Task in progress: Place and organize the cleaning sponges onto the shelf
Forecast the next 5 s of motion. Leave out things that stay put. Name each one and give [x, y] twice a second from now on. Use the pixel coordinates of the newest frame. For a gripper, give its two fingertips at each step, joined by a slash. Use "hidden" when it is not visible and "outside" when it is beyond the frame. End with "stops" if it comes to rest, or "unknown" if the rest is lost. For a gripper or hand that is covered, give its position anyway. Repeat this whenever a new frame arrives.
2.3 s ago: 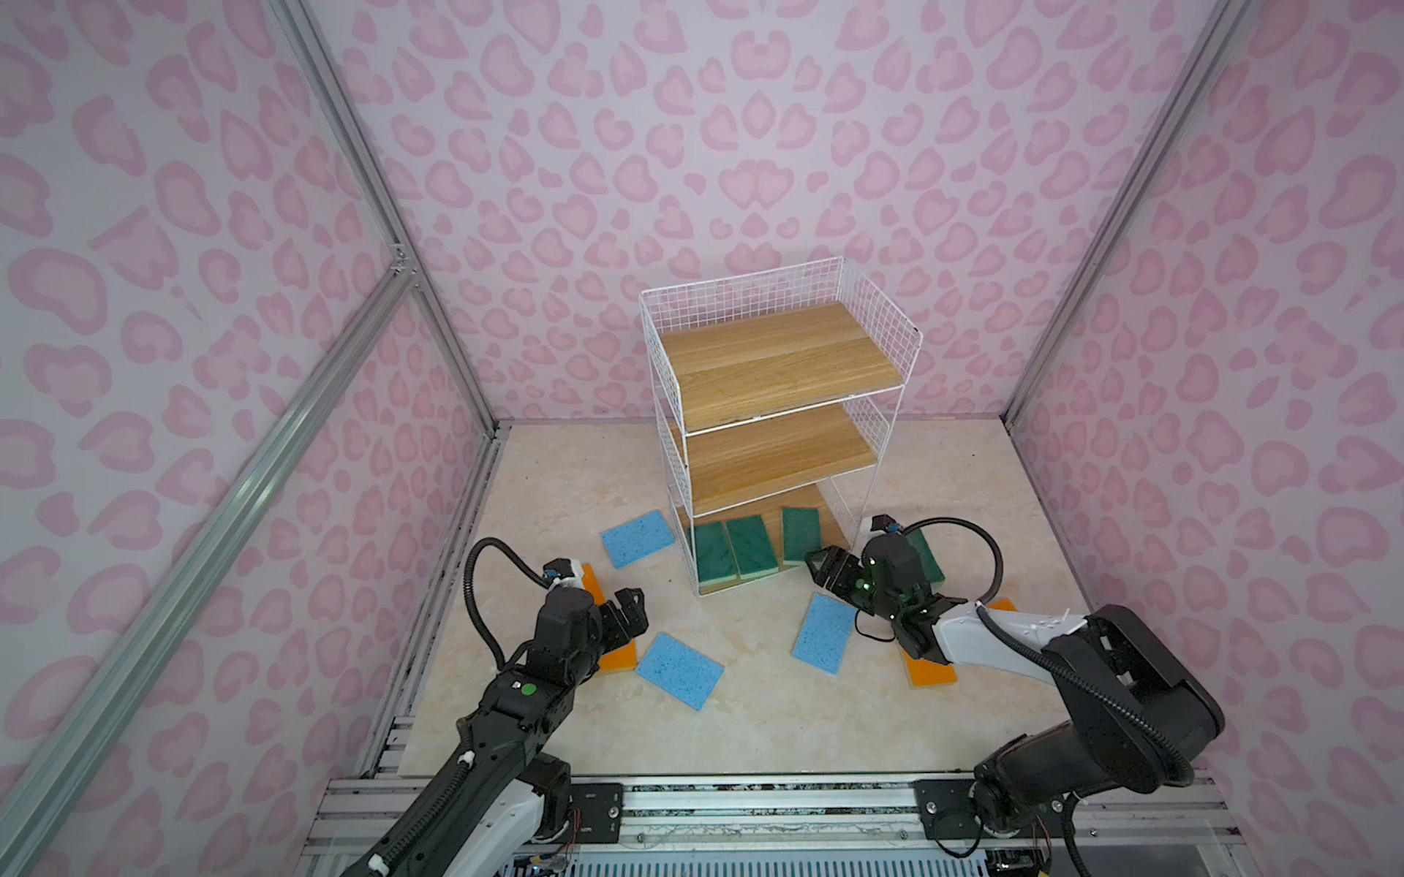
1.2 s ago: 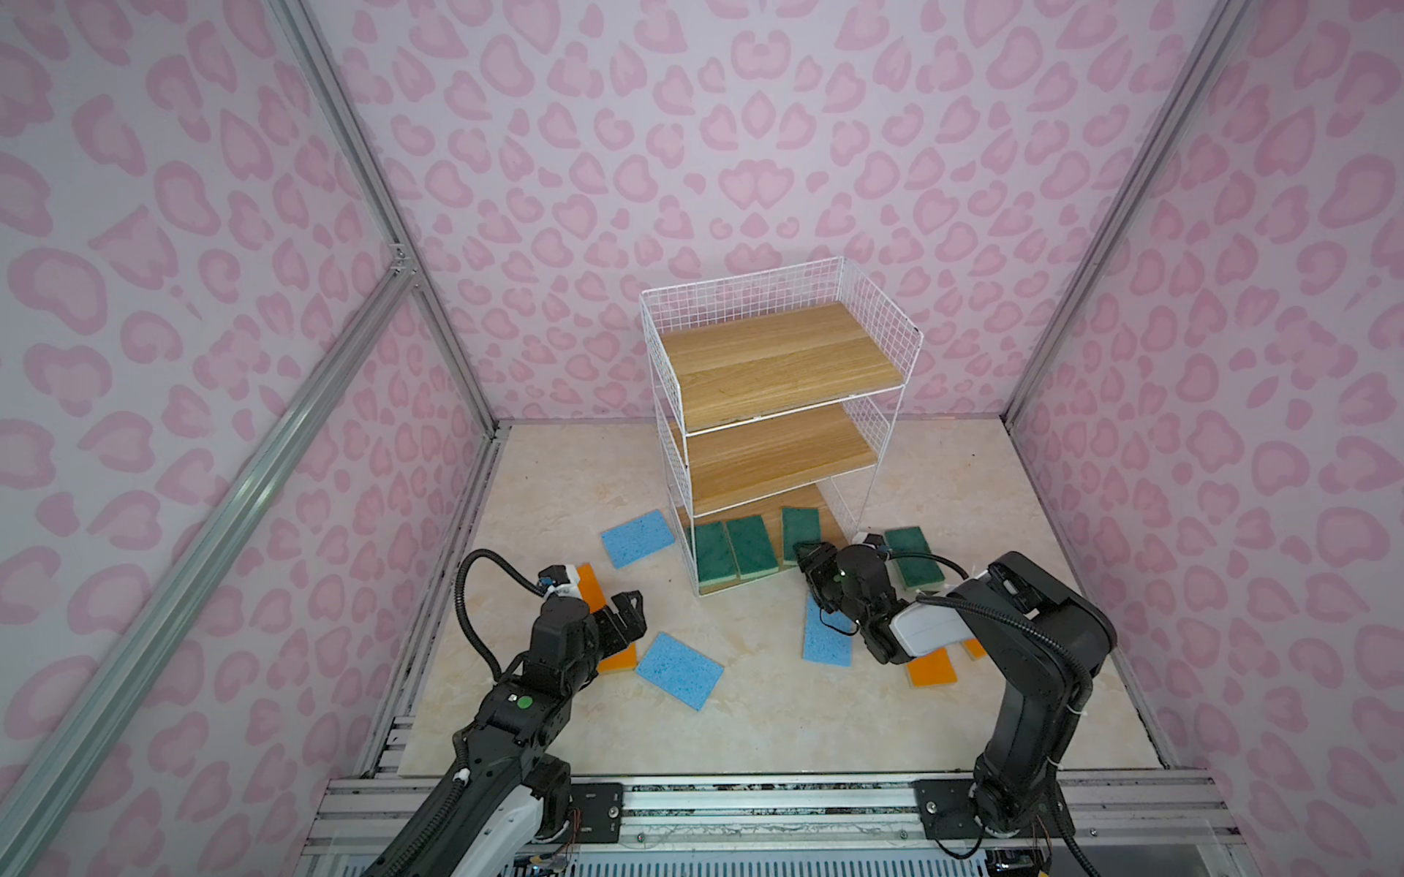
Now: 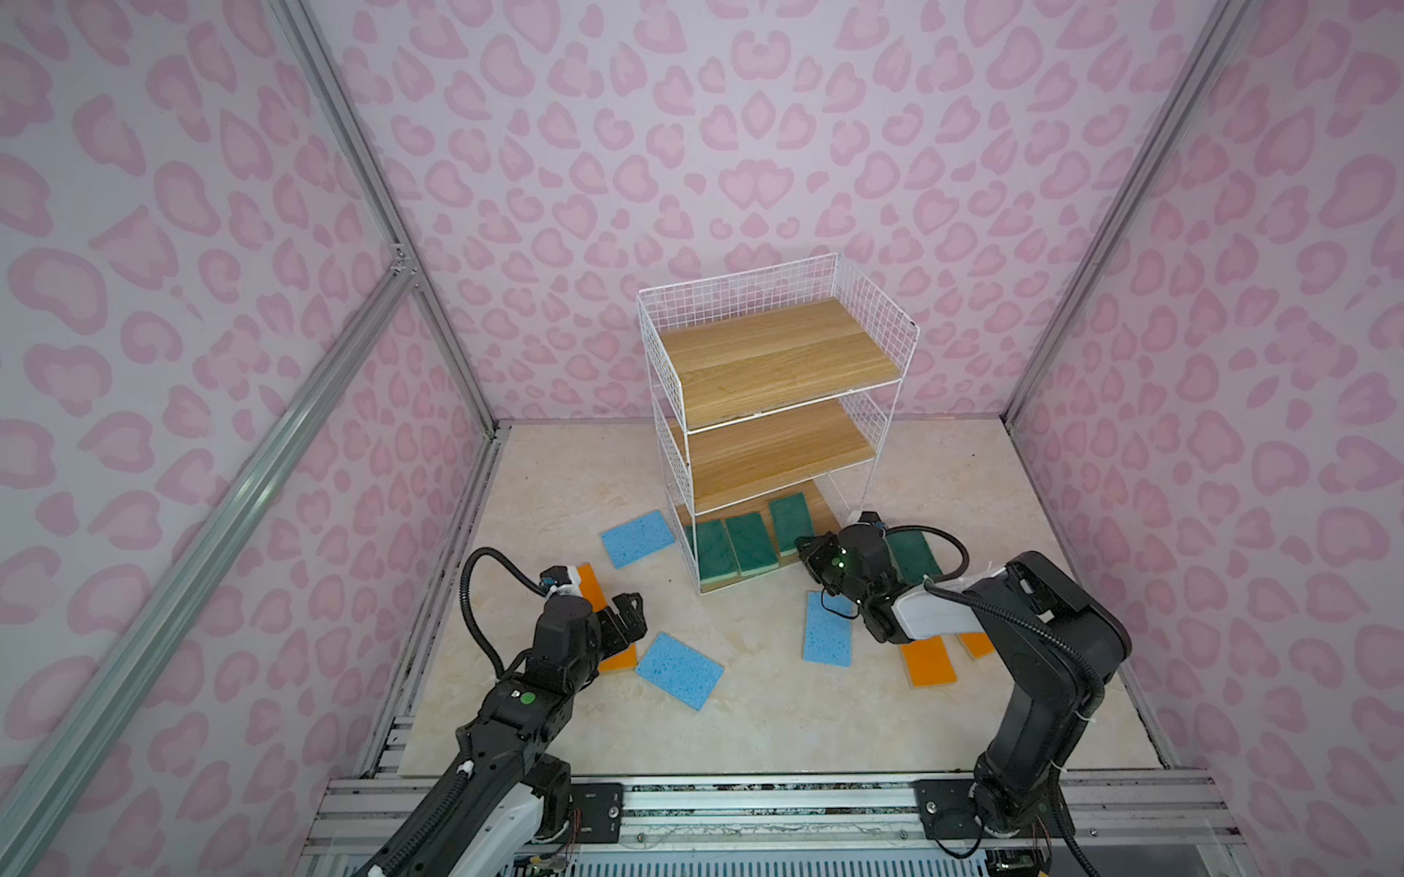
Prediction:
robot's left gripper: [593, 620]/[639, 597] [593, 620]/[639, 597] [593, 620]/[639, 598] [594, 621]/[640, 598] [594, 620]/[640, 598] [593, 618]/[638, 596] [589, 617]/[636, 595] [595, 616]/[643, 597] [632, 618]/[684, 608] [638, 612]/[691, 603] [644, 610]/[696, 600]
robot's right gripper: [799, 540]/[801, 544] [786, 542]/[790, 547] [789, 539]/[791, 541] [795, 542]/[797, 544] [785, 541]/[789, 545] [771, 533]/[795, 553] [780, 541]/[809, 560] [809, 548]/[836, 565] [903, 549]/[928, 573] [922, 566]/[941, 594] [920, 567]/[936, 592]

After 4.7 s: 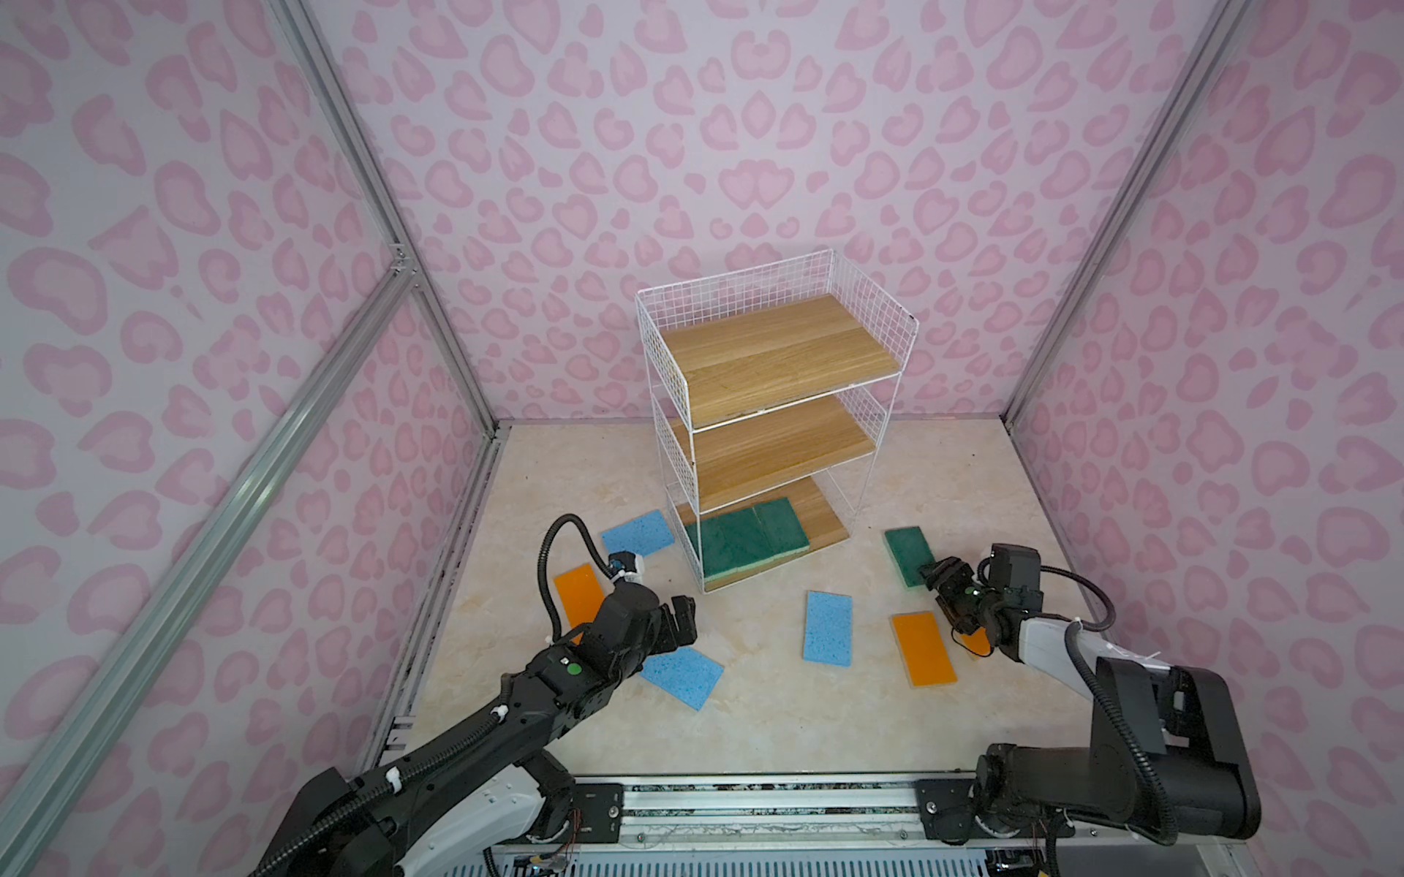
green sponge: [913, 555] [909, 553] [906, 550] [908, 550] [902, 546] [860, 559] [849, 546] [846, 531] [841, 525] [842, 526] [834, 514]
robot's left gripper: [641, 612]/[693, 603] [642, 608]/[695, 598] [640, 601]/[692, 591] [626, 604]/[679, 594] [619, 606]/[672, 593] [616, 623]/[667, 608] stops
robot's right gripper: [920, 570]/[937, 597] [922, 565]/[936, 586] [927, 572]/[931, 579] [931, 571]/[931, 572] [926, 566]/[927, 567] [883, 583]/[884, 584] [873, 566]/[874, 567] [870, 551]/[871, 552] [867, 546]/[868, 547] [869, 542]/[870, 543] [854, 536]/[855, 537]

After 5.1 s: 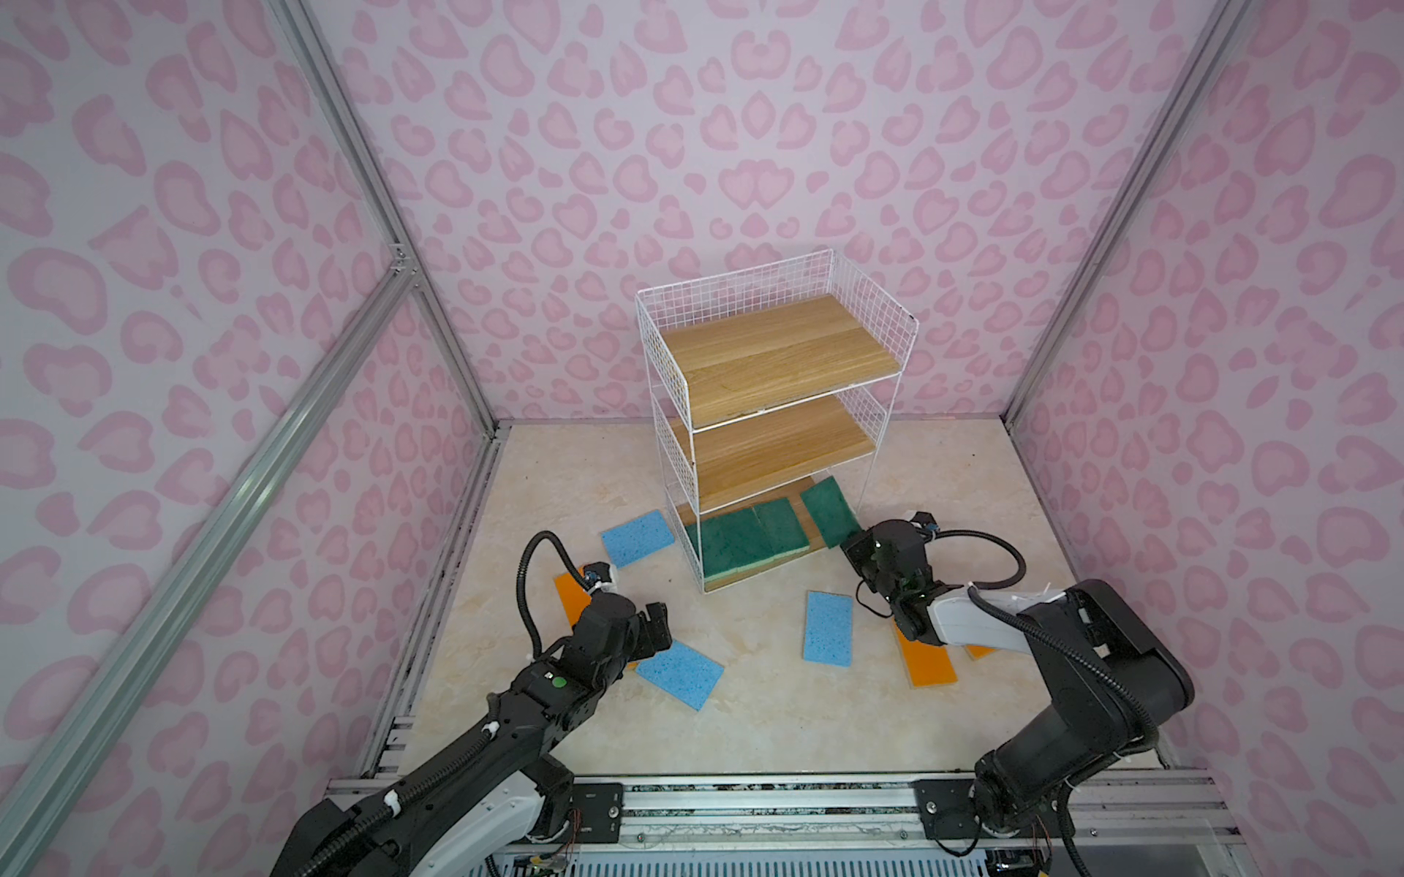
blue sponge: [680, 671] [680, 671] [680, 671] [680, 671] [680, 671] [680, 671] [680, 671] [680, 671] [683, 672] [696, 668] [714, 649]
robot's left gripper: [614, 619]/[664, 608] [612, 620]/[663, 608] [612, 621]/[663, 609] [611, 621]/[662, 609] [611, 621]/[662, 609] [612, 617]/[664, 605] [624, 633]/[660, 626] [636, 643]/[668, 637] [646, 650]/[684, 646] [669, 644]/[687, 643] [687, 633]/[689, 633]
robot's right gripper: [852, 535]/[852, 536] [842, 523]/[843, 524] [834, 523]/[835, 524] [834, 525]/[835, 526] [828, 519]/[839, 535] [826, 513]/[843, 532] [822, 536]/[844, 552] [820, 558]/[842, 569] [828, 556]/[849, 568] stops

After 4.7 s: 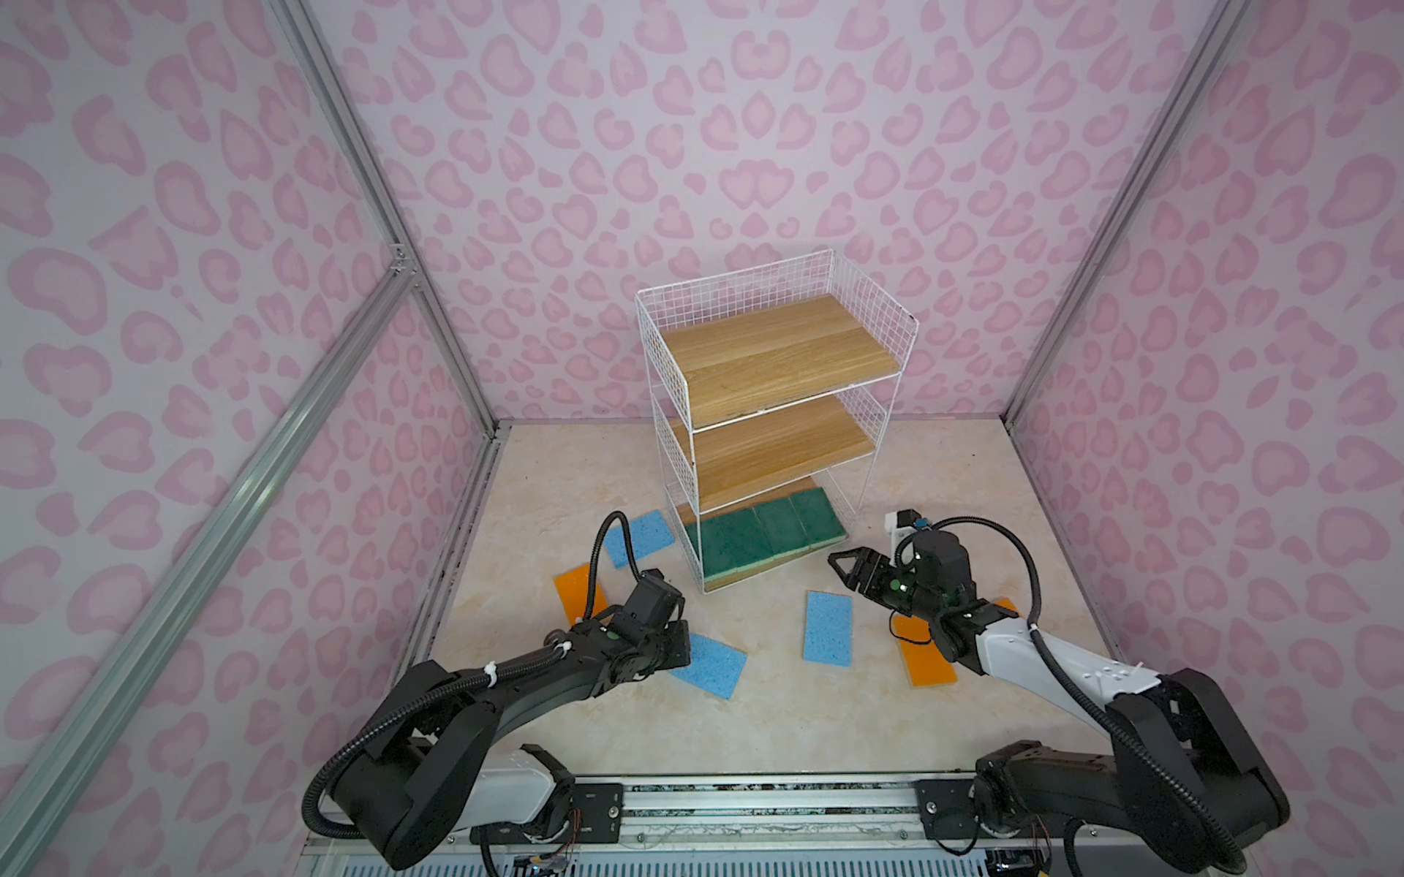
blue sponge: [704, 664] [719, 638] [717, 607] [718, 598] [722, 594] [757, 555] [788, 498] [757, 482] [727, 467] stops
robot's left gripper: [680, 646]/[681, 645] [692, 616]/[693, 616] [688, 587]/[689, 586] [689, 580]/[690, 580] [680, 581]/[700, 574] [632, 577]/[680, 561] [617, 595]/[666, 577] [616, 600]/[665, 583] [619, 608]/[667, 592] stops
robot's right gripper: [830, 558]/[852, 569] [826, 563]/[848, 573] [781, 581]/[799, 583] [749, 591]/[760, 592] [750, 585]/[750, 585] [795, 552]/[796, 552] [827, 501]/[828, 501] [798, 459]/[799, 460] [753, 450]/[754, 450] [746, 455]/[747, 455] [750, 462]/[751, 462]

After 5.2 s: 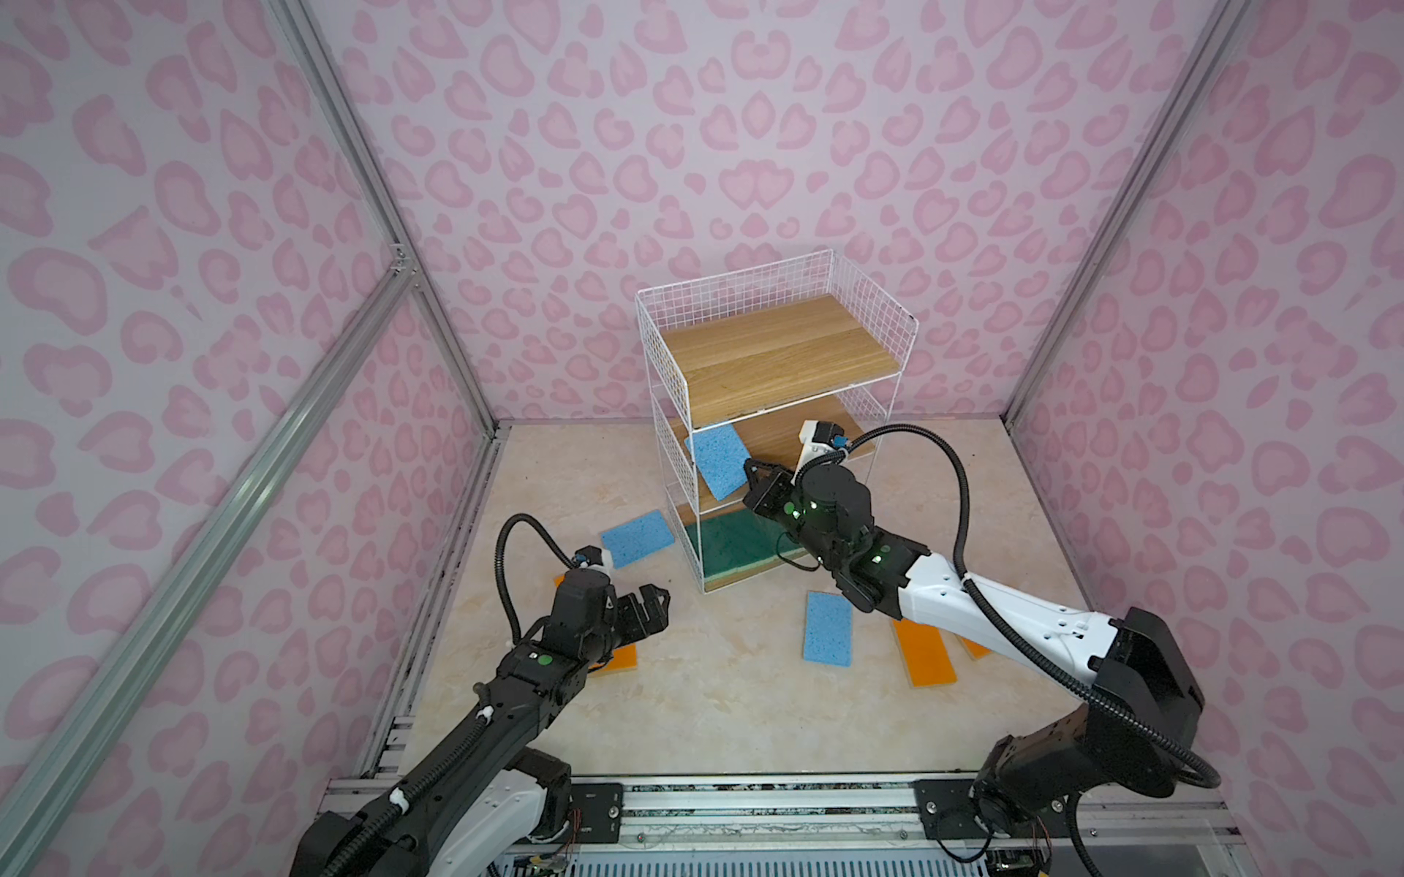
robot's left gripper: [620, 611]/[668, 595] [620, 612]/[667, 596] [620, 612]/[667, 596] [617, 606]/[664, 590] [594, 605]/[640, 581] [581, 593]/[622, 566] [578, 579]/[612, 556] [589, 557]/[619, 536] [600, 549]/[624, 533] [613, 546]/[621, 540] [613, 537]/[614, 536]
robot's right gripper: [748, 462]/[749, 462] [742, 465]/[743, 466] [729, 466]/[745, 475] [728, 470]/[758, 481] [772, 499]/[803, 504] [830, 530]/[859, 537] [851, 546]/[878, 555] stops

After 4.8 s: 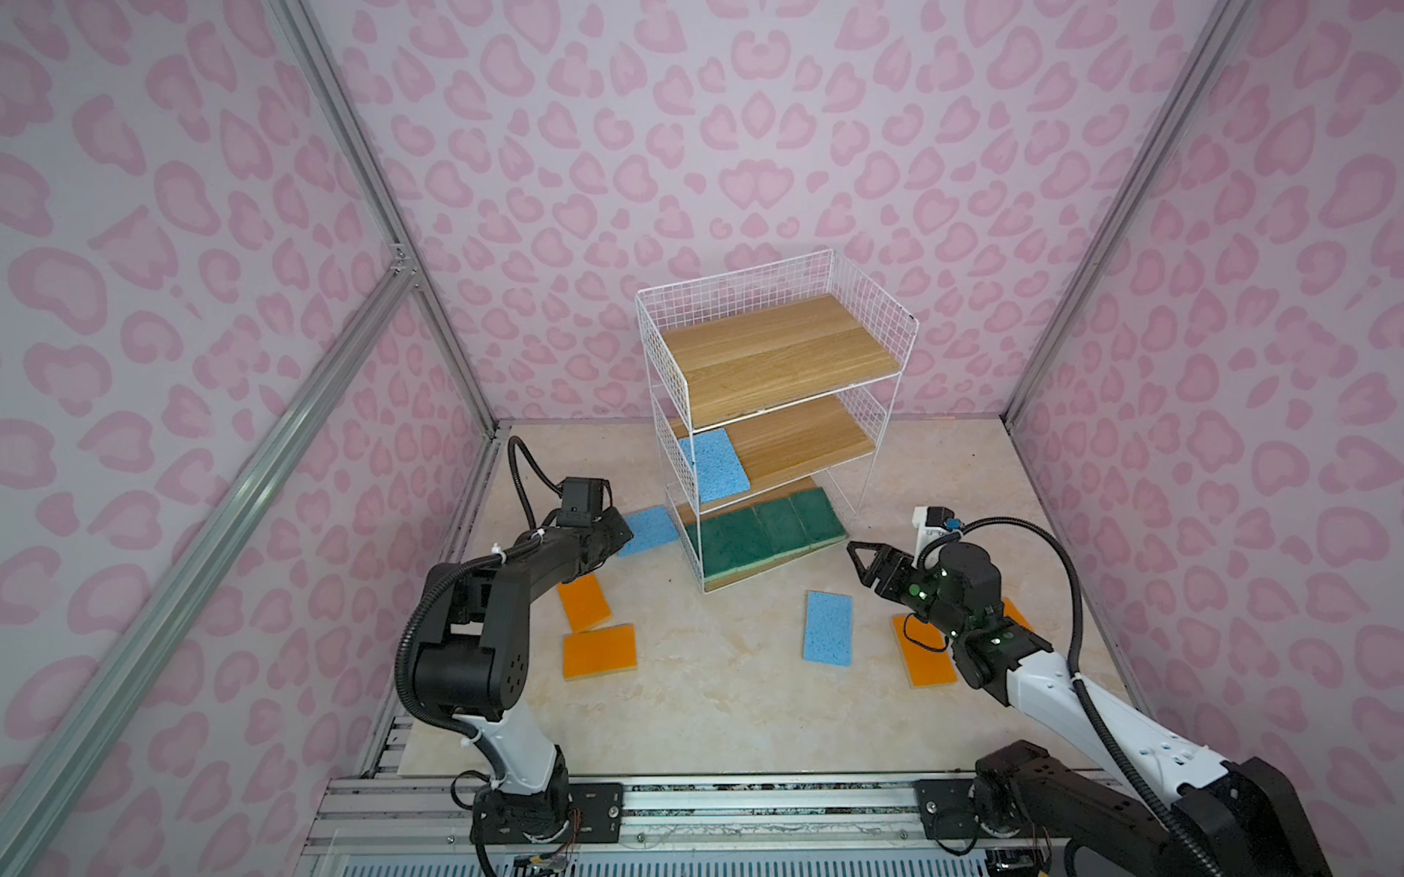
blue sponge: [643, 531] [650, 556] [661, 580] [682, 594] [703, 596] [733, 595] [747, 586] [766, 576] [785, 567] [810, 546] [845, 506]
robot's left gripper: [615, 535]/[617, 534] [609, 552]/[610, 551] [635, 584]/[636, 584] [663, 598]/[665, 597] [692, 591]/[693, 591] [698, 587]/[699, 587] [707, 577]/[708, 577] [690, 573]/[722, 573] [650, 572]/[697, 570] [621, 577]/[671, 567] [618, 584]/[668, 573]
robot's right gripper: [850, 545]/[876, 556] [846, 547]/[872, 557] [827, 565]/[855, 572] [796, 579]/[822, 582] [776, 585]/[798, 584] [767, 585]/[787, 584] [764, 580]/[770, 580] [771, 574]/[772, 574] [802, 565]/[802, 565] [840, 545]/[840, 545] [877, 509]/[878, 509]

